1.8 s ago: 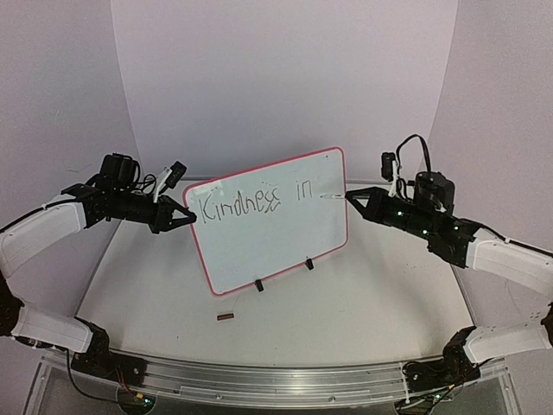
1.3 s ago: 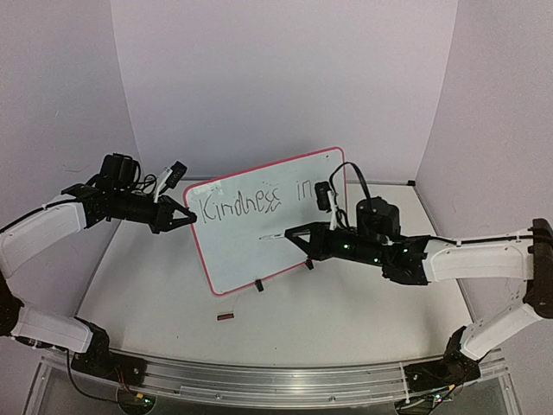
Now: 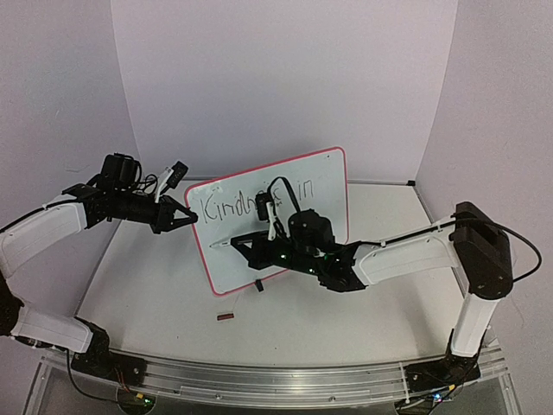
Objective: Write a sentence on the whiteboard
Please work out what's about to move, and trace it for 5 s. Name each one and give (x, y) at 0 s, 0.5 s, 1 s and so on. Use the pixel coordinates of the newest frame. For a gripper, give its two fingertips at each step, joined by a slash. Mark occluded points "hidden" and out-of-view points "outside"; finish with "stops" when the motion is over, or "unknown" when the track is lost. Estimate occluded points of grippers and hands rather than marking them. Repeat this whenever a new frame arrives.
white marker pen: (232, 242) (231, 248) (233, 247) (235, 242) (235, 242) (237, 247) (242, 248) (247, 233) (245, 235) (243, 239) (240, 242)
right gripper: (231, 239)/(231, 244) (230, 246)/(230, 250) (232, 245)/(232, 249) (234, 239)/(234, 244) (234, 240)/(234, 244) (235, 246)/(235, 250) (241, 245)/(241, 249) (246, 231)/(246, 235) (244, 233)/(244, 238) (241, 237)/(241, 241) (238, 240)/(238, 245)

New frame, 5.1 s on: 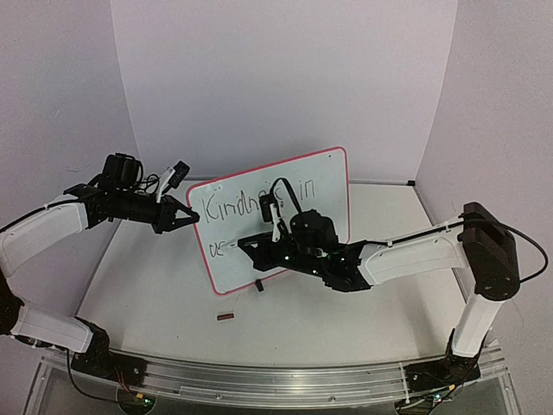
white marker pen: (239, 243) (245, 247) (251, 240) (249, 242) (250, 241) (257, 237) (254, 229) (253, 230) (254, 241) (257, 248) (261, 246)
right gripper: (238, 241)/(238, 246) (243, 246)/(243, 250) (249, 238)/(249, 242) (247, 240)/(247, 244) (249, 239)/(249, 243) (256, 235)/(256, 239) (252, 227)/(252, 232) (251, 228)/(251, 233) (252, 239)/(252, 243) (255, 246)/(255, 250) (259, 244)/(259, 248)

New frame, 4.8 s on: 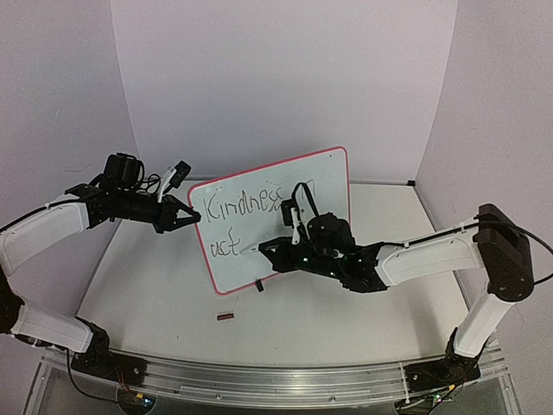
white marker pen: (260, 247) (263, 243) (266, 239) (267, 237) (265, 237) (266, 241) (266, 240) (266, 237) (265, 233) (266, 232) (270, 237)
right gripper: (258, 246)/(258, 250) (261, 241)/(261, 245) (265, 237)/(265, 241) (266, 234)/(266, 239) (265, 234)/(265, 239) (264, 239)/(264, 243) (264, 238)/(264, 242) (264, 234)/(264, 239) (264, 230)/(264, 235) (265, 229)/(265, 234) (269, 235)/(269, 239)

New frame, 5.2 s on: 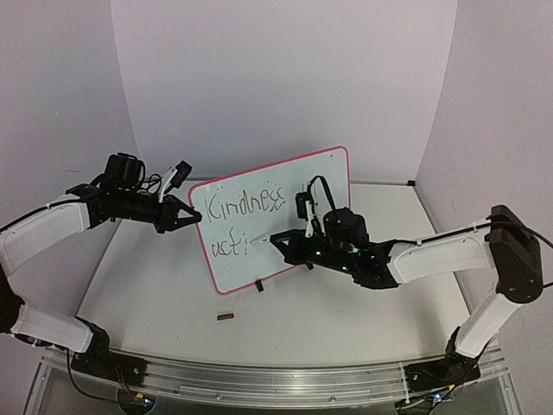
white marker pen: (271, 239) (275, 234) (270, 237) (274, 243) (275, 237) (273, 232) (275, 231) (280, 231) (282, 237) (284, 232) (285, 226)
right gripper: (270, 237)/(270, 241) (273, 232)/(273, 236) (270, 235)/(270, 239) (272, 240)/(272, 245) (273, 235)/(273, 240) (272, 230)/(272, 234) (274, 229)/(274, 233) (278, 228)/(278, 233) (281, 235)/(281, 240) (282, 230)/(282, 234) (284, 224)/(284, 228)

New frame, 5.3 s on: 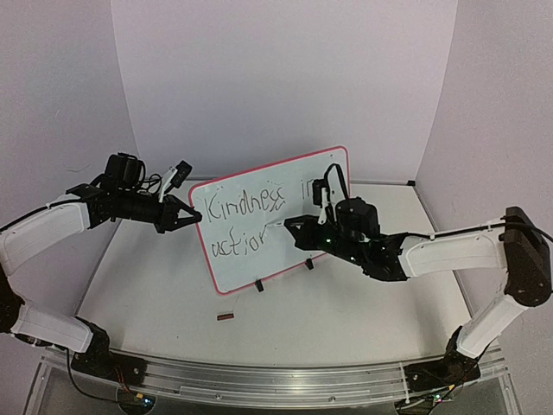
white marker pen: (286, 223) (288, 231) (290, 239) (291, 240) (311, 218) (314, 220) (314, 222) (313, 222) (312, 226) (313, 224) (316, 218)
right gripper: (284, 220)/(284, 225) (286, 229)/(286, 233) (288, 237)/(288, 242) (289, 238)/(289, 242) (311, 215)/(311, 219) (313, 218)/(313, 222) (313, 220)/(313, 224) (312, 220)/(312, 224) (310, 224)/(310, 228) (311, 222)/(311, 226) (314, 216)/(314, 220)

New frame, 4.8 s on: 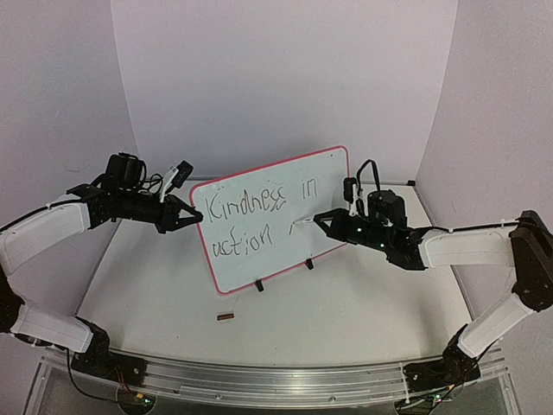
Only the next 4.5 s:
white marker pen: (315, 219) (318, 222) (321, 225) (325, 218) (323, 219) (322, 221) (325, 222) (325, 215) (327, 210) (328, 211)
right gripper: (314, 216)/(314, 220) (316, 220)/(316, 225) (320, 223)/(320, 227) (324, 216)/(324, 220) (322, 217)/(322, 221) (321, 219)/(321, 223) (323, 220)/(323, 224) (323, 212)/(323, 217) (326, 207)/(326, 212) (327, 208)/(327, 212)

